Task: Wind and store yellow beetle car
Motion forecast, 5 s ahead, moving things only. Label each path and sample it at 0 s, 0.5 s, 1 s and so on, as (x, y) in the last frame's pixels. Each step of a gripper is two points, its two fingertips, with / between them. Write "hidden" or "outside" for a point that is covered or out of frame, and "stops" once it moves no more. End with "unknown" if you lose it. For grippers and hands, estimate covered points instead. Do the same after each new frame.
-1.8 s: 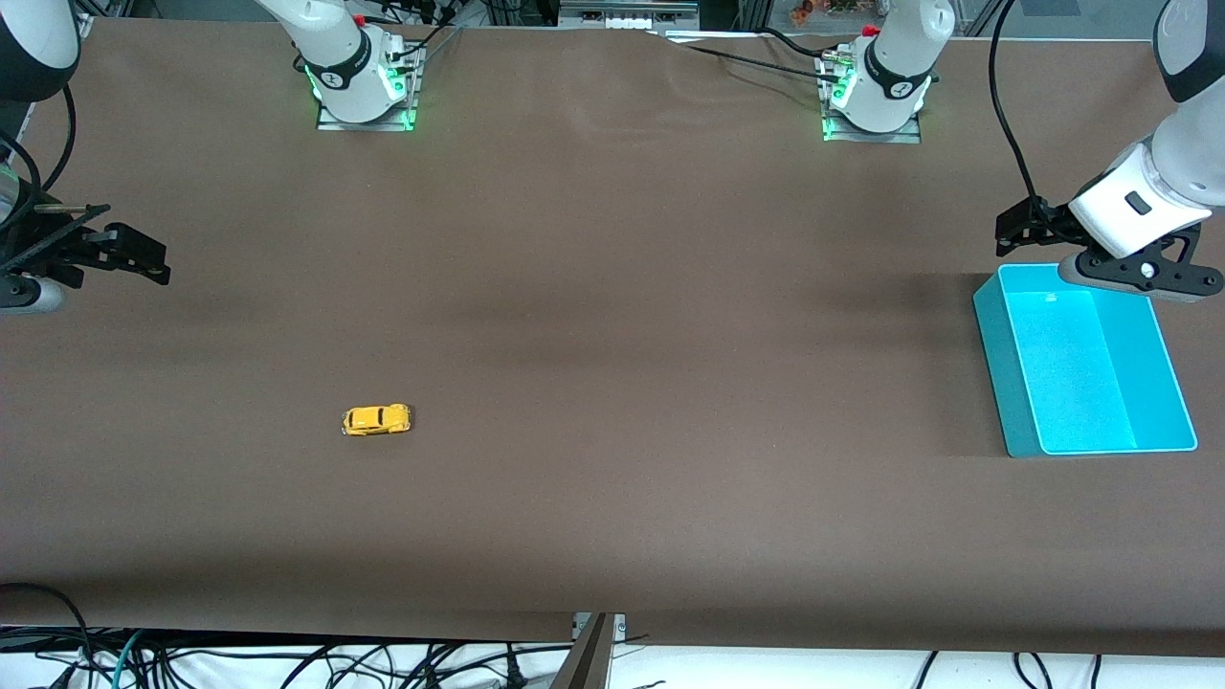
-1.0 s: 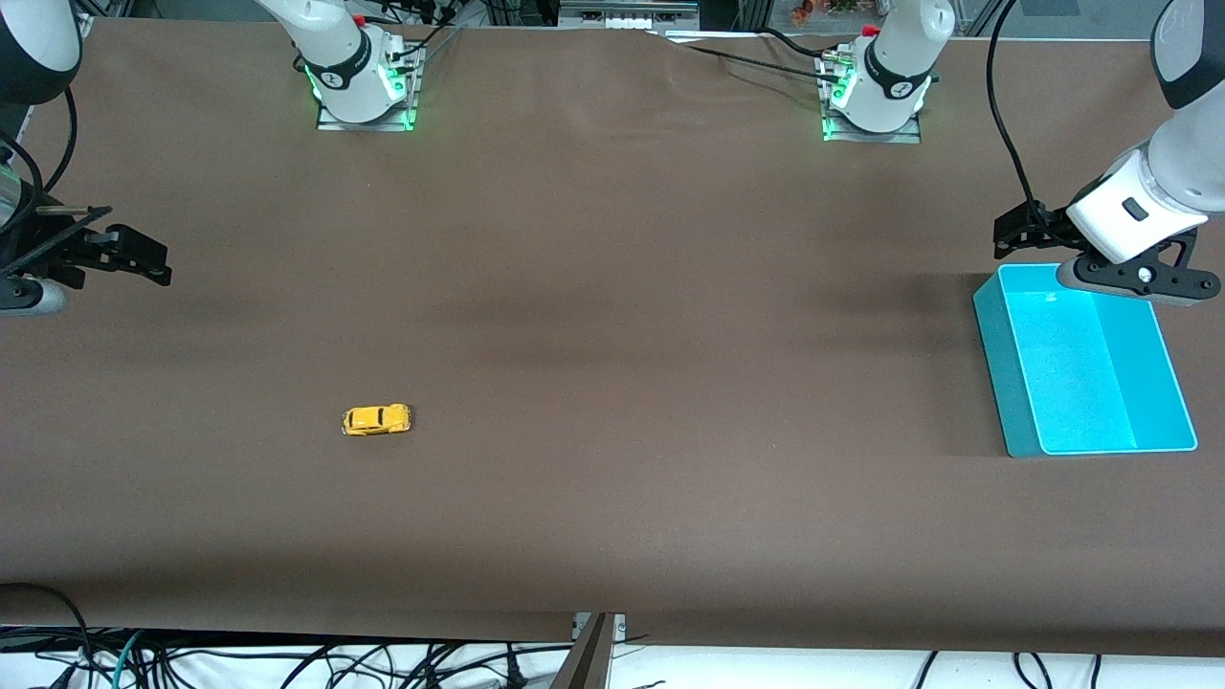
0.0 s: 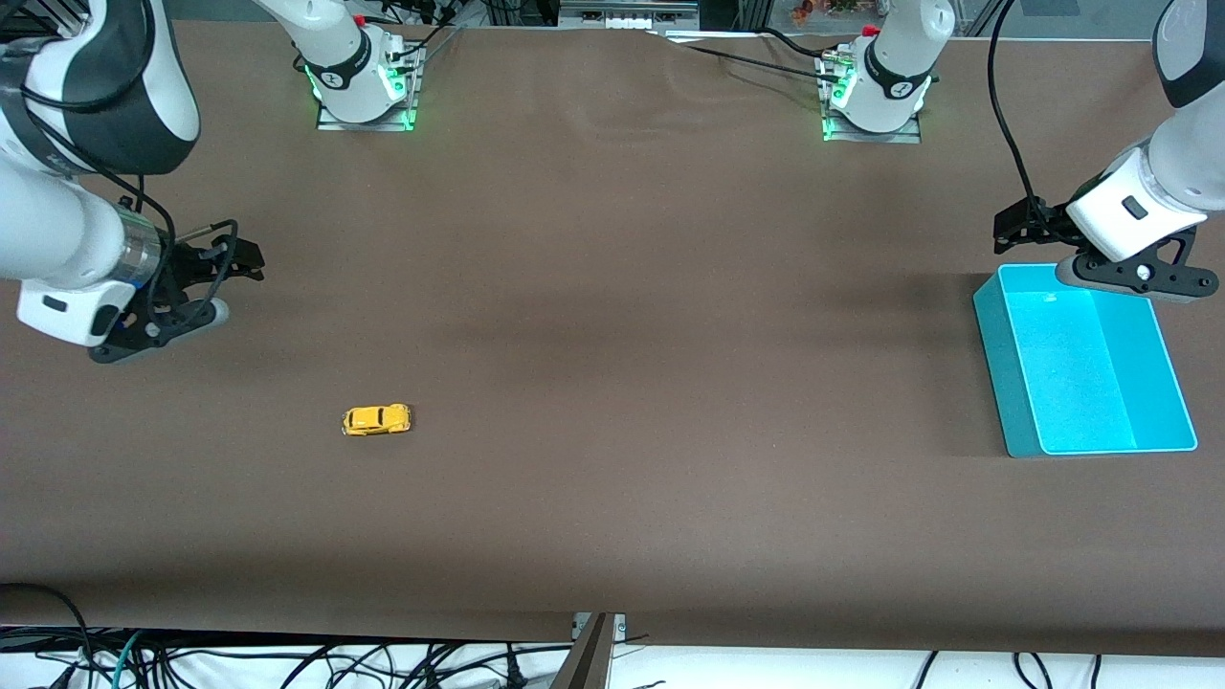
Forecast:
robot's right gripper: (188, 300)/(255, 274) (260, 358)/(304, 310) (328, 422)/(351, 369) (352, 439)/(364, 387) (360, 446)/(365, 395) (359, 449)/(362, 398) (364, 448)/(364, 398) (366, 439)/(366, 408) (366, 431)/(366, 409) (367, 428)/(367, 405) (350, 429)/(352, 407)

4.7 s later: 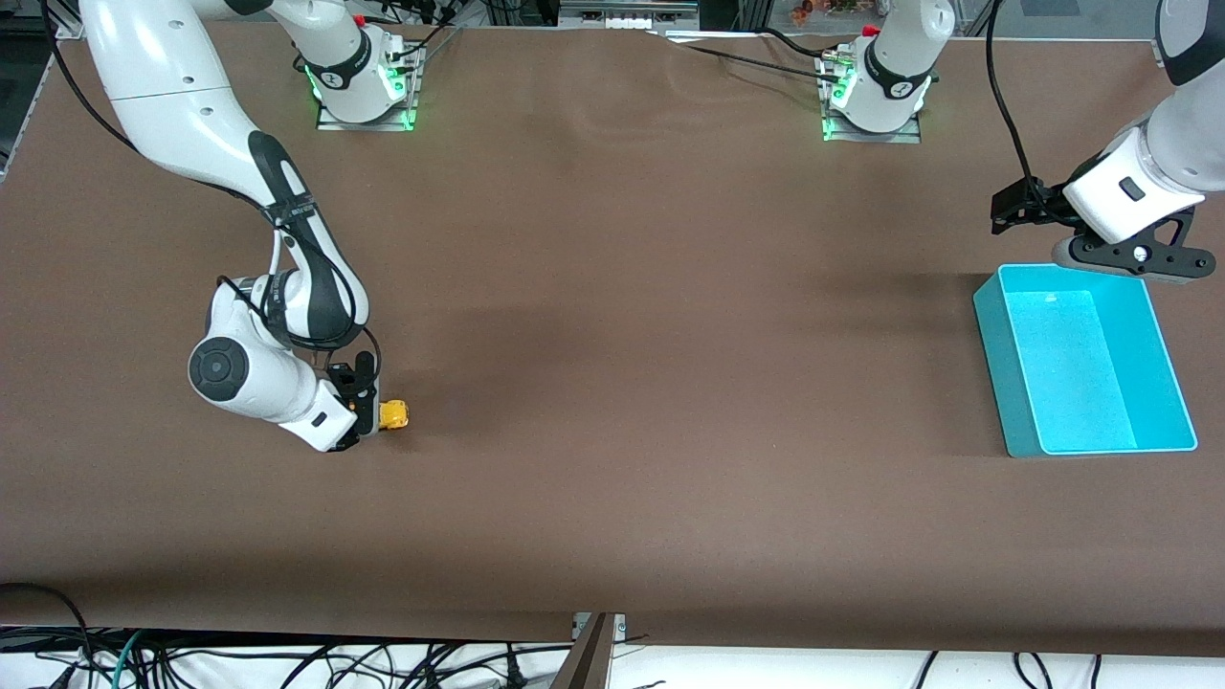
yellow beetle toy car: (375, 415) (352, 417) (329, 419) (305, 421) (314, 420) (414, 414) (602, 405) (783, 397) (941, 390) (959, 390) (959, 390)
robot's left gripper: (998, 226)/(1072, 237) (997, 226)/(1071, 237) (997, 225)/(1071, 236) (998, 224)/(1072, 235) (1001, 221)/(1076, 231) (1007, 218)/(1082, 228) (1006, 219)/(1080, 228) (993, 236)/(1065, 245) (979, 259)/(1046, 266) (938, 296)/(996, 306) (926, 310)/(973, 338)
robot's right gripper: (363, 428)/(364, 405) (338, 430)/(339, 408) (310, 433)/(311, 410) (289, 434)/(292, 411) (285, 435)/(287, 409) (270, 454)/(276, 401) (246, 454)/(263, 397) (218, 440)/(256, 383) (188, 401)/(249, 360) (82, 385)/(165, 345) (74, 373)/(157, 334)

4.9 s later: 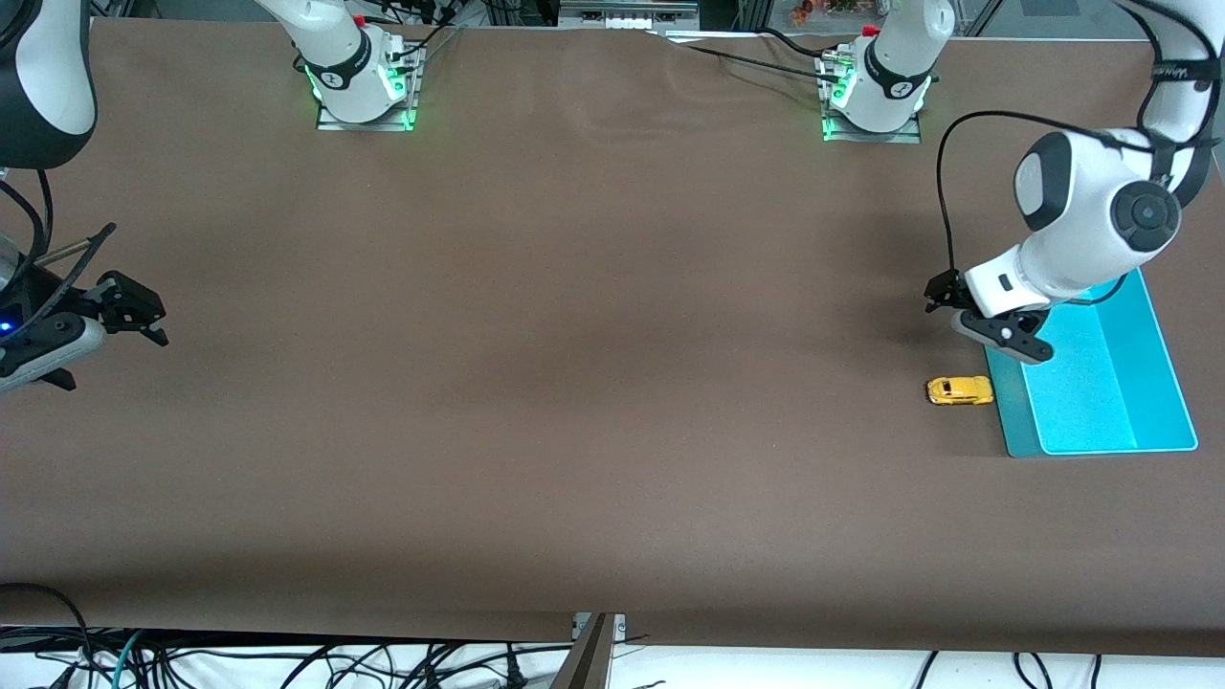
yellow beetle toy car: (959, 390) (959, 390) (959, 390) (959, 390) (961, 390) (971, 388) (994, 371) (1044, 350) (1057, 342) (1043, 338) (1042, 333)
robot's left gripper: (931, 307)/(982, 331) (921, 320)/(951, 362) (939, 348)/(958, 396) (946, 358)/(962, 406) (950, 360)/(965, 405) (959, 381)/(969, 404) (981, 357)/(995, 380) (1039, 337)/(1052, 361) (1057, 326)/(1067, 350) (1034, 326)/(1041, 348) (1032, 313)/(1040, 339)
robot's right gripper: (75, 380)/(159, 340) (35, 329)/(123, 304) (47, 268)/(133, 259) (55, 263)/(138, 260) stops

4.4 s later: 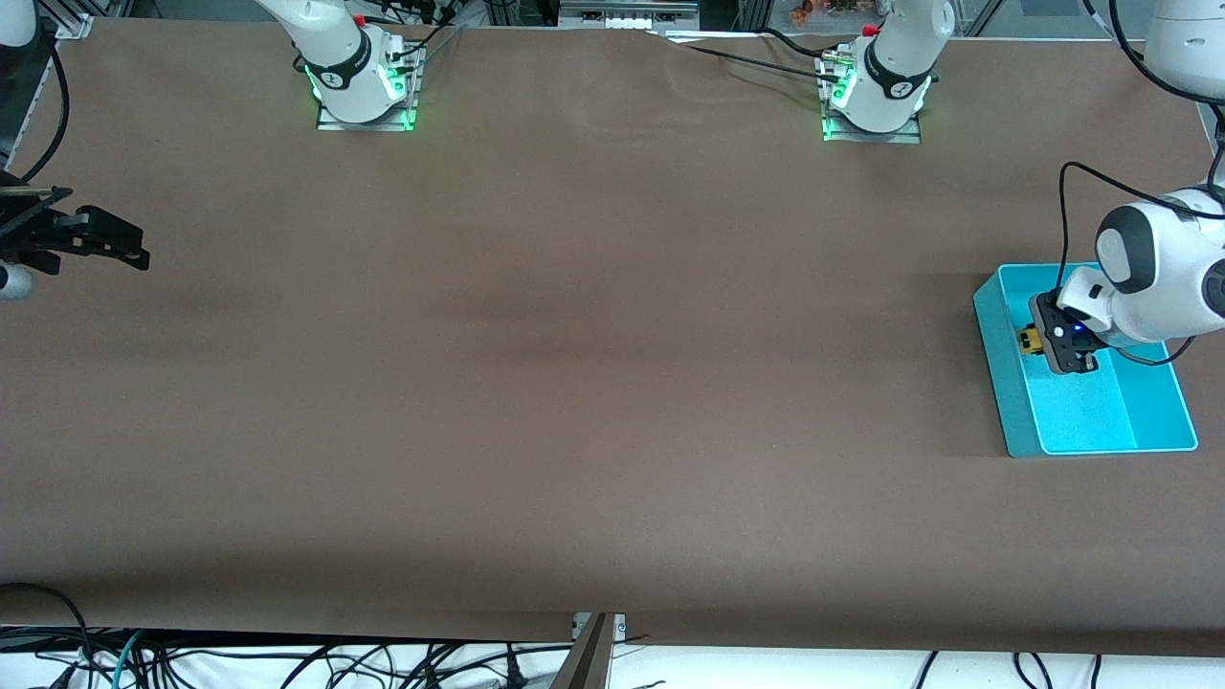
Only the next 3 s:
robot's left gripper: (1033, 328)/(1041, 351) (1033, 315)/(1040, 337) (1053, 311)/(1071, 359) (1081, 313)/(1111, 368) (1044, 259)/(1104, 295) (1023, 226)/(1092, 234) (1009, 205)/(1082, 208)

